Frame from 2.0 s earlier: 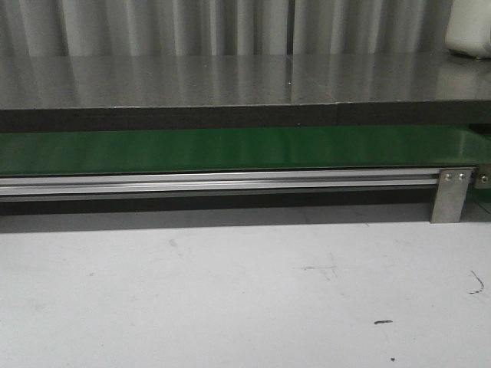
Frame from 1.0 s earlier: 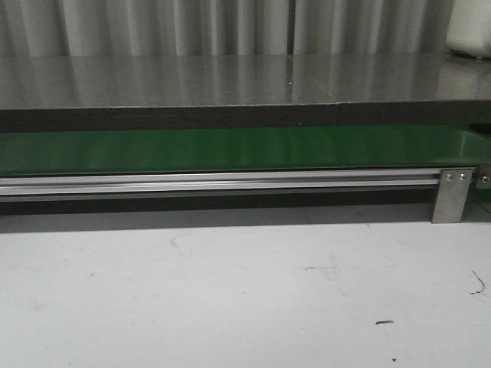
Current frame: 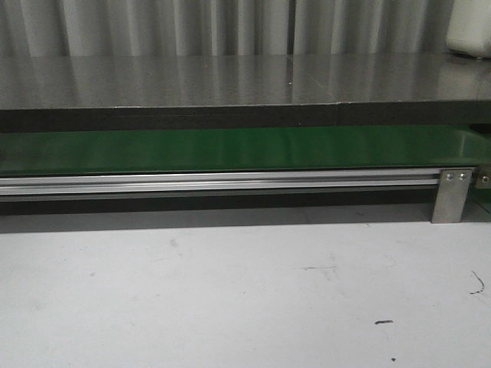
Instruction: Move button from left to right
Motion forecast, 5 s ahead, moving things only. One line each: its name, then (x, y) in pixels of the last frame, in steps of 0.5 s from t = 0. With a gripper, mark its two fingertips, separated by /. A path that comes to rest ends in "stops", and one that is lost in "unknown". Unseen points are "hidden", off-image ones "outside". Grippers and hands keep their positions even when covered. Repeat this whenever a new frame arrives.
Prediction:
black button switch with orange cap: hidden hidden hidden hidden (10, 140) (35, 141) (64, 141) (95, 140) (124, 140) (155, 139) (185, 138)

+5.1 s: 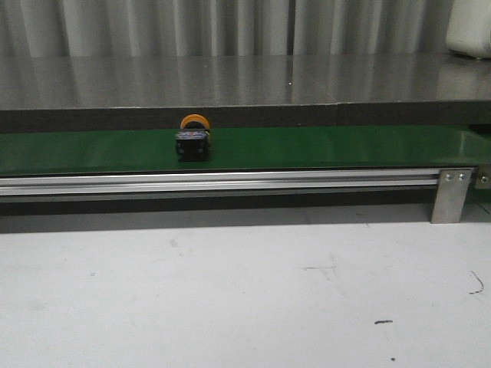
black button switch with orange cap: (193, 138) (222, 137) (253, 136) (284, 136) (313, 135) (342, 134) (355, 134) (360, 133) hidden hidden hidden
right gripper: outside outside outside (419, 62)/(484, 65) (381, 85)/(443, 88) (342, 109)/(403, 111) (340, 128)/(380, 129) (344, 137)/(368, 136) outside outside outside

